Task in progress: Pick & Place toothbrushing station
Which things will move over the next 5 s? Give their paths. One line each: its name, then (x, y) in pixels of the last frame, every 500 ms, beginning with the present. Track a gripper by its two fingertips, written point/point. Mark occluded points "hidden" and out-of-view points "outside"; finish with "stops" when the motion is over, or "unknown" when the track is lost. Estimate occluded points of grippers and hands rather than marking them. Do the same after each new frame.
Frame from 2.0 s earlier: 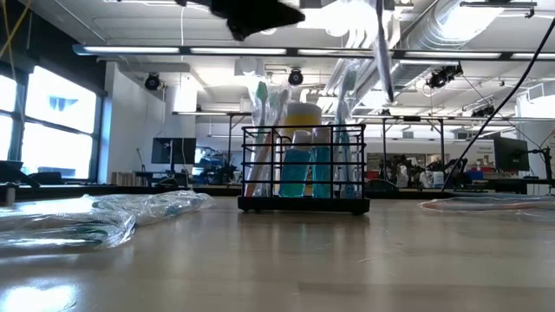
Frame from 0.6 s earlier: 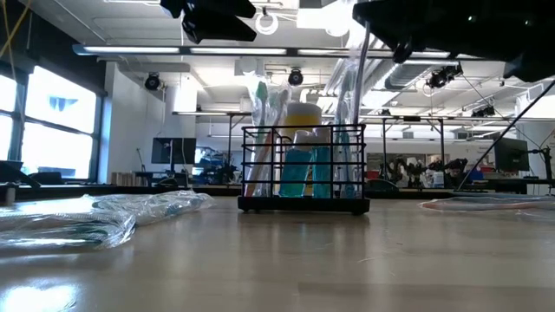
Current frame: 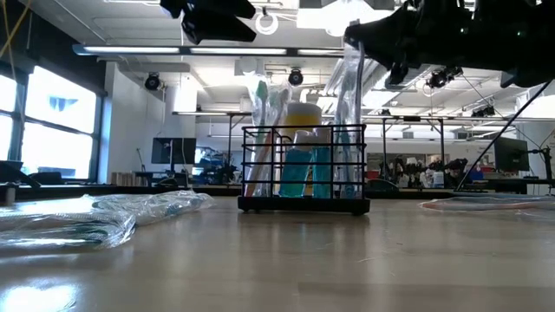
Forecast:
wrapped purple toothbrush: (352, 92) (347, 118) (345, 127) (344, 132) stops
wrapped green toothbrush: (137, 201) (137, 201) (137, 201) (137, 201) (137, 201) (137, 201) (137, 201) (137, 201) (135, 192) (129, 170) (123, 148)
robot's left gripper: (254, 38)/(252, 16) (254, 38)/(252, 17) (251, 43)/(249, 22) (252, 42)/(249, 21) (248, 47)/(246, 26) (202, 95)/(203, 77) (163, 137)/(174, 137) (151, 186)/(164, 189) (145, 207)/(157, 209) (146, 210)/(147, 210) (151, 166)/(151, 166)
robot's right gripper: (346, 34)/(345, 38) (338, 64)/(338, 67) (335, 75)/(336, 78) (336, 92)/(336, 96) (337, 83)/(339, 94) (358, 61)/(366, 65) (366, 44)/(372, 51) stops

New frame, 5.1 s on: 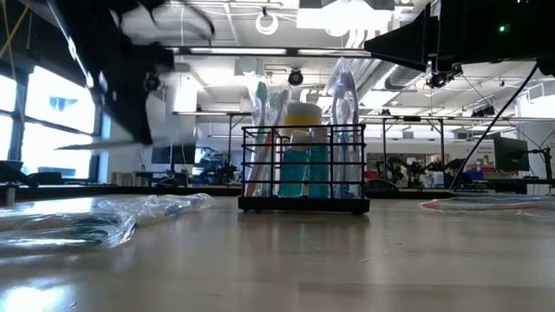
wrapped green toothbrush: (121, 144) (164, 50) (214, 24) (238, 34) (241, 39) (257, 45) (266, 49) (291, 54) (315, 75) (339, 95) (358, 112)
robot's left gripper: (149, 143)/(149, 143) outside outside (269, 2)/(269, 2) (269, 8)/(269, 8) (279, 25)/(280, 24) (282, 24)/(285, 24) (270, 28)/(276, 26) (244, 31)/(247, 36) (223, 66)/(224, 74) (216, 79)/(215, 87)
robot's right gripper: (366, 46)/(372, 53) outside outside outside outside outside outside outside outside outside/(362, 0) (344, 59)/(344, 61)

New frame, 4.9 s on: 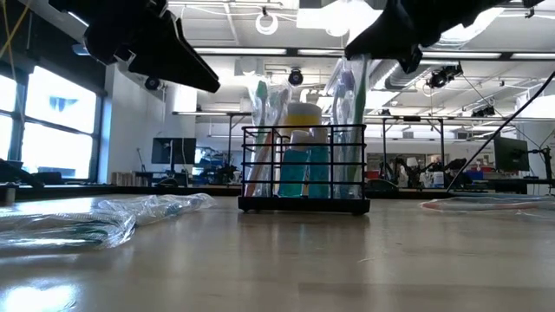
wrapped green toothbrush: (358, 111) (357, 116) (356, 122) stops
wrapped orange toothbrush: (493, 205) (493, 205) (493, 205) (493, 205) (493, 205) (493, 205) (492, 205) (491, 205) (490, 165) (457, 62) hidden
robot's left gripper: (216, 79)/(215, 87) (206, 93)/(205, 100) (202, 98)/(200, 105) (201, 107)/(197, 117) (196, 128)/(190, 134) (196, 128)/(190, 133) (196, 128)/(188, 134) (195, 128)/(188, 135) (197, 128)/(190, 133) (197, 120)/(190, 121) (200, 14)/outside
robot's right gripper: (346, 51)/(346, 53) (340, 87)/(341, 88) (340, 73)/(342, 85) (350, 39)/(354, 43) (404, 29)/(400, 39) (480, 134)/(482, 139) (518, 193)/(521, 190) (536, 229)/(532, 222) (531, 188)/(531, 187) (462, 75)/(461, 74) outside

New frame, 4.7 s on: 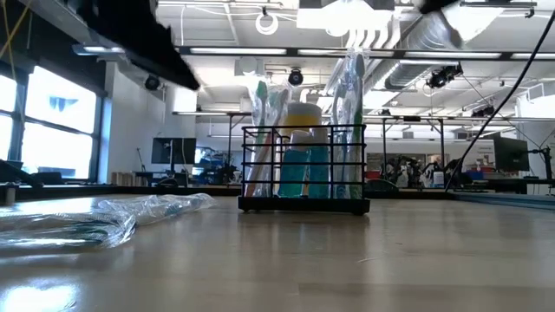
wrapped orange toothbrush: (436, 12) hidden hidden hidden hidden (194, 3) hidden hidden hidden hidden (248, 12)
robot's left gripper: (197, 88)/(188, 79) outside outside outside outside outside outside outside outside outside outside
robot's right gripper: (424, 17)/(423, 16) outside outside outside outside outside outside outside outside outside outside

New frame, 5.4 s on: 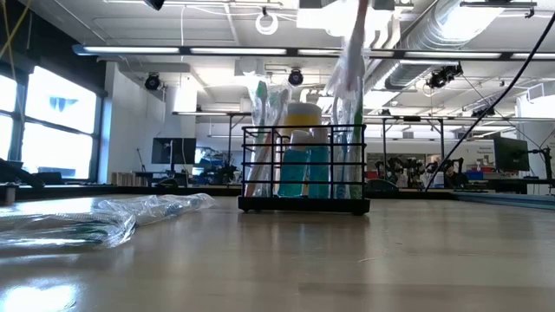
wrapped orange toothbrush: (358, 33) (352, 67) (344, 107) (344, 115) stops
wrapped blue toothbrush: (156, 208) (156, 208) (156, 208) (156, 208) (156, 208) (156, 208) (156, 208) (155, 209) (153, 209) (149, 207) (151, 192)
robot's left gripper: outside outside (204, 10)/outside (202, 16)/outside (195, 21)/outside (163, 78)/(151, 53) (175, 158)/(185, 146) (163, 212)/(175, 208) (163, 215)/(164, 216) (163, 214)/(163, 214) (167, 183)/(167, 183)
robot's right gripper: outside (343, 20)/(343, 21) (332, 79)/(333, 80) (335, 92)/(338, 94) (334, 83)/(341, 88) (335, 32)/(340, 47) outside/(349, 10) outside/(352, 5) stops

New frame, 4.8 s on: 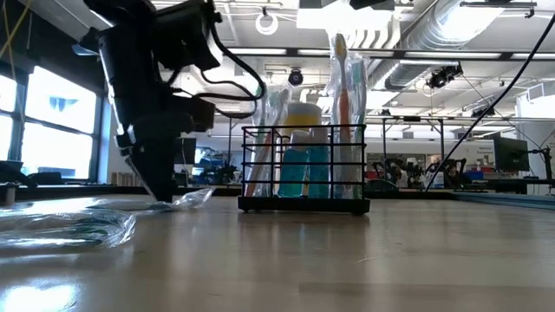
wrapped blue toothbrush: (147, 206) (159, 161) (179, 89) (225, 29) (268, 55) (283, 95) (289, 113) stops
robot's left gripper: (163, 207)/(163, 207) (174, 150)/(174, 150) (186, 57)/(186, 57) outside (282, 18)/(282, 18) (279, 48)/(279, 48) (276, 52)/(276, 52) (279, 64)/(282, 61) (299, 91)/(310, 87) (298, 96)/(309, 92) (298, 97)/(309, 93)

